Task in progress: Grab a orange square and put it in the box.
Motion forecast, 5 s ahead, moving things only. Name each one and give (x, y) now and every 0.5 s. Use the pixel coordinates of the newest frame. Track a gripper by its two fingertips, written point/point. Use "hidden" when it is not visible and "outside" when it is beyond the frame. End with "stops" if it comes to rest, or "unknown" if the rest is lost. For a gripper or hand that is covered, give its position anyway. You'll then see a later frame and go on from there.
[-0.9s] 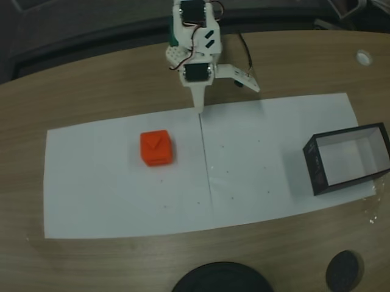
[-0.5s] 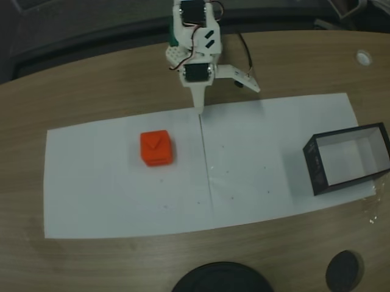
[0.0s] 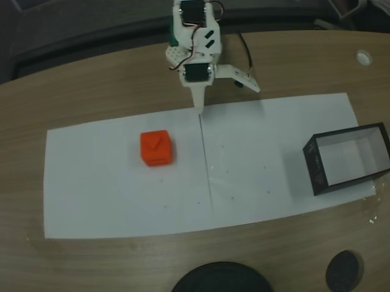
orange cube: (156, 148) (156, 148) (156, 148) (156, 148) (156, 148) (156, 148) (156, 148) (156, 148) (156, 148) (156, 148) (201, 143)
gripper: (200, 122)/(200, 122) (200, 121)/(200, 121) (200, 121)/(200, 121) (200, 121)/(200, 121) (200, 121)/(200, 121) (200, 121)/(200, 121) (188, 116)/(189, 116) (149, 112)/(159, 108) (149, 147)/(161, 123) (156, 154)/(165, 127) (159, 164)/(164, 150)

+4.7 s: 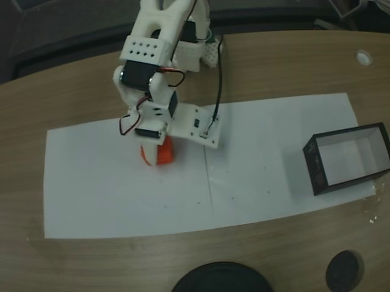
orange cube: (156, 148) (230, 140) (305, 133) (362, 130) (351, 147) (346, 156) (352, 157) stops
gripper: (156, 157)/(164, 135) (192, 165)/(193, 149) (367, 73)/(351, 73) (382, 134)/(368, 131) (373, 145)/(360, 140) (369, 143)/(346, 133) (315, 86)/(313, 87) outside outside outside (203, 98)/(203, 98)

